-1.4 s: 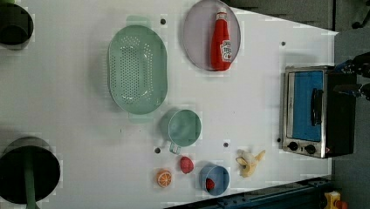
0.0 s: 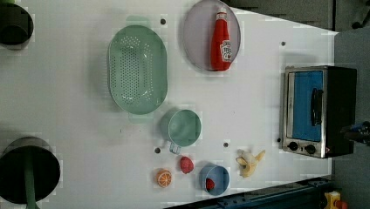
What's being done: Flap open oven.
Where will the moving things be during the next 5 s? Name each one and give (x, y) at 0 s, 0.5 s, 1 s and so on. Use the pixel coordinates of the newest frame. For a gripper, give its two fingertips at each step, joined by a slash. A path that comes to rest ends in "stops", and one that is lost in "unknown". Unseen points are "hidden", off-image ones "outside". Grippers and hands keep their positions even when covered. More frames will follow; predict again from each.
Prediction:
blue oven door with black handle: (306, 106) (306, 106) (306, 106) (306, 106) (306, 106) (306, 106) (306, 106) (300, 106) (287, 106) (277, 105) (276, 105)
robot gripper: (344, 136)/(341, 130) (348, 125)/(347, 122) (346, 117)/(346, 114) (331, 114)/(331, 112) (321, 112)/(321, 110) (318, 111)/(318, 109) (316, 110)/(316, 108) (303, 109)/(303, 107) (280, 108)/(280, 106) (265, 109)/(265, 107) (256, 106)/(256, 104)

